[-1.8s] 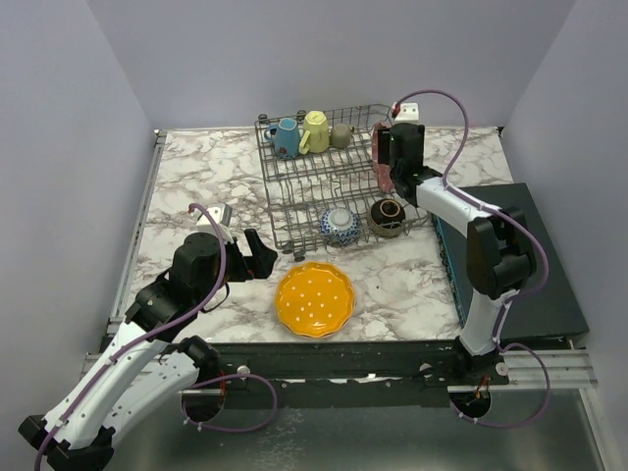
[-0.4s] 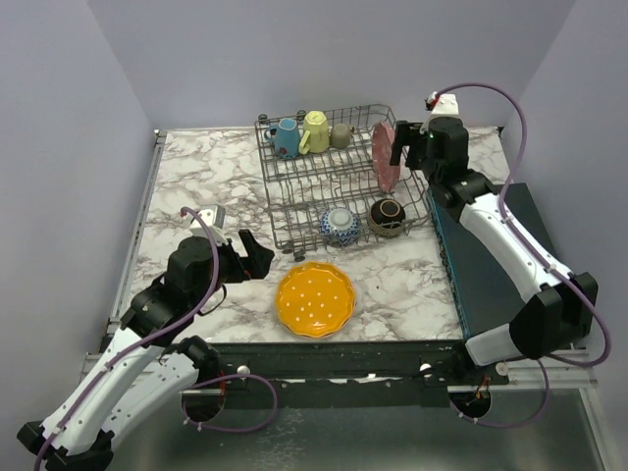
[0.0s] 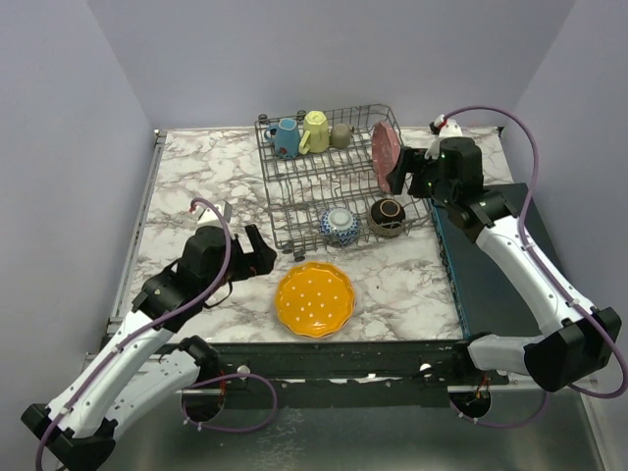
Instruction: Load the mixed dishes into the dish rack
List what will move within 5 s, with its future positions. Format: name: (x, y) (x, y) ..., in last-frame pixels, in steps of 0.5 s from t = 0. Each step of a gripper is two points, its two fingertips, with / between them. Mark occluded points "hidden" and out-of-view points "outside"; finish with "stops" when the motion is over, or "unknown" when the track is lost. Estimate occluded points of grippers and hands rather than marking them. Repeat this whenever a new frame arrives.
orange polka-dot plate: (314, 299) (314, 299) (314, 299) (314, 299) (314, 299) (315, 299) (320, 298) (326, 297) (327, 297) (326, 297) (321, 299)
robot's left gripper: (241, 259)/(274, 253) (247, 270)/(277, 261) (260, 284)/(276, 278) (268, 290)/(275, 287) (271, 297)/(277, 295) (277, 297)/(278, 297) (282, 296)/(282, 296) stops
robot's right gripper: (389, 176)/(418, 177) (373, 223)/(391, 223) (365, 243)/(379, 243) (365, 248)/(379, 248) (365, 251)/(379, 252) (365, 254)/(379, 255) (364, 259)/(378, 260) (360, 267)/(374, 267) (356, 281)/(369, 281) (351, 292)/(365, 291) (346, 294)/(360, 294)

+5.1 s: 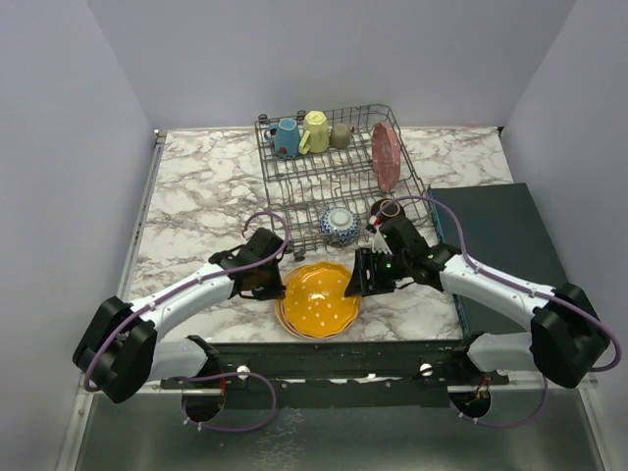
robot's left gripper: (285, 296)/(286, 296) (284, 296)/(284, 295) (291, 301)/(293, 300) (292, 302)/(297, 301) (293, 300)/(302, 299) (288, 296)/(299, 295) (269, 286)/(285, 284) (266, 293)/(281, 292) (274, 293)/(276, 293) (276, 290)/(276, 290) (278, 288)/(278, 288)

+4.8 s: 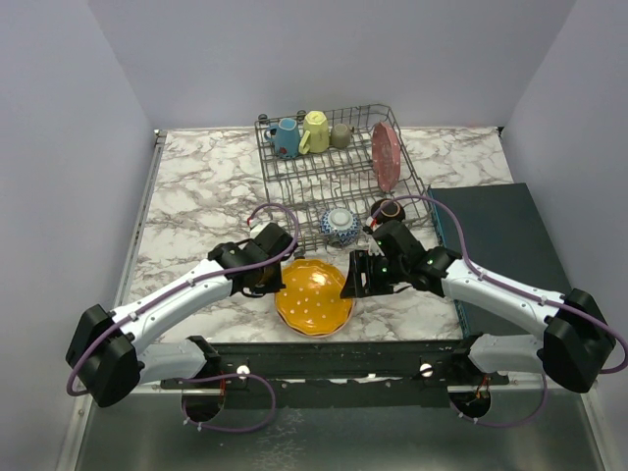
robot's right gripper: (342, 295)/(360, 294) (341, 294)/(359, 293) (339, 295)/(357, 294) (335, 293)/(353, 293) (329, 293)/(346, 293) (324, 293)/(341, 293) (324, 295)/(340, 295) (326, 296)/(343, 297) (328, 294)/(346, 296) (327, 295)/(346, 298) (325, 297)/(343, 300)

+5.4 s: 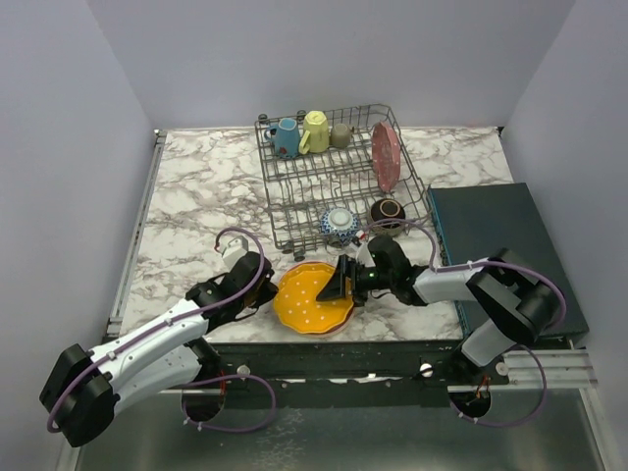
orange polka-dot plate: (313, 297) (313, 299) (318, 295) (324, 291) (331, 280) (339, 247) (342, 207) (349, 179) (363, 160) (367, 156) (362, 158)
plain pink plate: (315, 299) (315, 299) (317, 304) (319, 309) stops
robot's left gripper: (276, 291)/(276, 291) (277, 290)/(277, 290) (275, 299)/(277, 298) (266, 302)/(280, 296) (269, 280)/(291, 274) (265, 267)/(292, 265) (259, 266)/(293, 267) stops
robot's right gripper: (317, 300)/(329, 306) (321, 304)/(330, 307) (333, 306)/(337, 307) (340, 302)/(344, 302) (344, 282)/(349, 282) (356, 251)/(362, 250) (353, 205)/(360, 203) (358, 175)/(365, 172) (374, 154)/(381, 151) (370, 150)/(376, 148) (368, 153)/(374, 151)

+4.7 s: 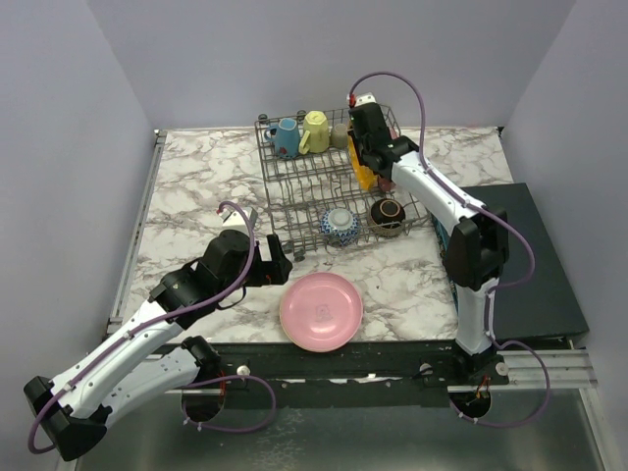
robot's right gripper: (369, 152)/(375, 150) (367, 154)/(373, 152) (363, 154)/(369, 152) (361, 152)/(367, 150) (359, 150)/(365, 149) (359, 151)/(365, 150) (360, 151)/(366, 151) (354, 157)/(360, 156) (353, 169)/(359, 168) (348, 172)/(360, 169) (345, 171)/(361, 168)

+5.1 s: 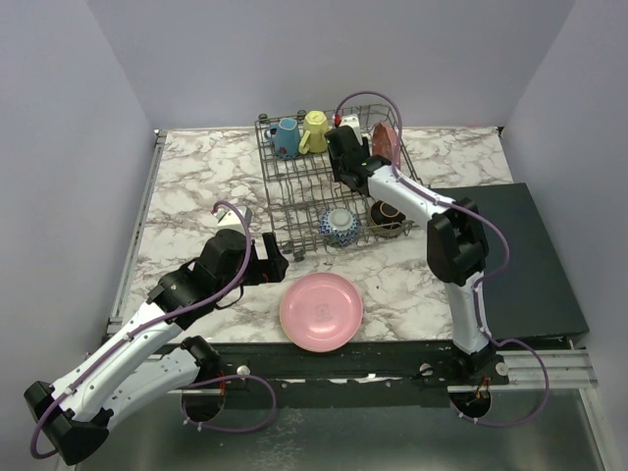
robot's left gripper: (252, 263)/(286, 262) (252, 263)/(286, 262) (252, 263)/(286, 262) (253, 264)/(286, 262) (255, 267)/(289, 265) (268, 286)/(293, 281) (277, 302)/(291, 298) (283, 305)/(292, 303) (284, 306)/(292, 303) (287, 308)/(295, 305) (290, 308)/(298, 306)
robot's right gripper: (346, 170)/(363, 167) (355, 159)/(373, 157) (354, 149)/(375, 148) (350, 156)/(372, 154) (359, 177)/(381, 173) (360, 231)/(378, 228) (364, 268)/(379, 265) (364, 275)/(379, 272) (364, 276)/(379, 275) (365, 283)/(379, 282) (361, 281)/(376, 280)

